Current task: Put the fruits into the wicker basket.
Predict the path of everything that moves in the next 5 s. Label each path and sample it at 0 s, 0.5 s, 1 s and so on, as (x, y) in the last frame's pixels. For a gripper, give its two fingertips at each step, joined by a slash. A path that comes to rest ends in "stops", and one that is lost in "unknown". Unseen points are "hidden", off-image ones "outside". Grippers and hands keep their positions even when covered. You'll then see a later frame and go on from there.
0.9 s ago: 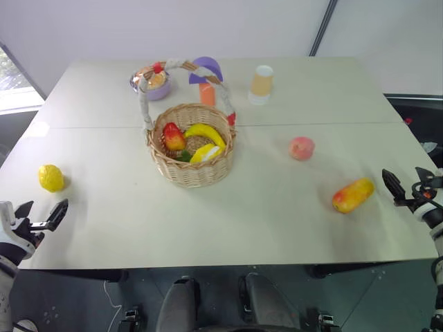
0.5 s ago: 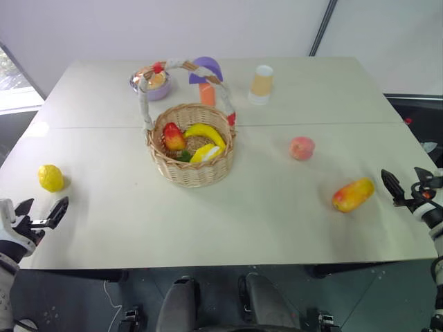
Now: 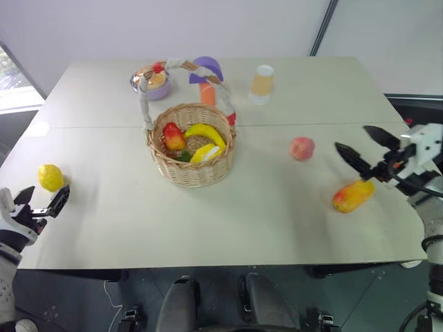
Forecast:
yellow lemon: (51, 178) (53, 176) (54, 175) (80, 169) (144, 157) (182, 154) hidden hidden (181, 156) (180, 156) (183, 155)
red-yellow mango: (353, 195) (353, 195) hidden hidden hidden (353, 195) (353, 195) (351, 195) (256, 155) (190, 129) (181, 129)
left gripper: (35, 186)/(69, 185) (40, 168)/(47, 164) (53, 167)/(64, 169) (80, 156)/(95, 164) (141, 131)/(160, 148) (195, 118)/(214, 145) (218, 146)/(234, 176) (223, 156)/(239, 187) (162, 143)/(182, 168) (137, 142)/(161, 164) (175, 139)/(197, 164)
right gripper: (335, 142)/(363, 126) (233, 169)/(244, 131) (222, 177)/(234, 136) (224, 177)/(237, 138) (240, 171)/(256, 136) (297, 184)/(314, 151) (346, 209)/(347, 176) (350, 205)/(348, 183) (255, 169)/(258, 139) (185, 143)/(196, 111) (236, 145)/(254, 114)

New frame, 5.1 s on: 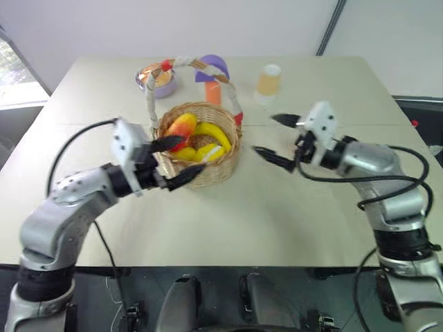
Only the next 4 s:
yellow lemon: (184, 155) hidden (173, 158) (176, 156) (179, 156) (172, 156) hidden hidden hidden
red-yellow mango: (181, 130) (179, 138) (183, 141) (192, 140) (194, 139) (186, 140) (206, 129) (344, 115) (353, 120)
pink peach: hidden (298, 146) (295, 133) (176, 129) (201, 142) (195, 142) (220, 125) (365, 117) (379, 127)
wicker basket: (197, 137) (186, 138) (186, 138) (188, 138) (194, 137) (186, 138) (211, 122) (353, 111) (360, 114)
red-yellow pear: (178, 138) (167, 136) (167, 136) hidden (176, 133) (168, 134) (191, 118) (338, 104) (347, 106)
yellow banana: (213, 132) (202, 133) (202, 133) (205, 133) (211, 132) (204, 132) (227, 127) (367, 126) (368, 120)
yellow starfruit: (210, 154) (199, 154) (199, 154) hidden (208, 154) (201, 155) (220, 140) hidden hidden
left gripper: (185, 138)/(206, 165) (226, 141)/(244, 172) (203, 140)/(224, 167) (149, 147)/(172, 167) (152, 142)/(177, 164) (170, 142)/(192, 165) (166, 143)/(190, 165) (177, 134)/(200, 154) (161, 139)/(184, 155)
right gripper: (252, 147)/(271, 116) (287, 142)/(305, 138) (284, 137)/(305, 128) (167, 141)/(186, 114) (201, 158)/(219, 122) (215, 118)/(234, 107) (247, 108)/(256, 106) (383, 120)/(391, 114) (383, 129)/(424, 122)

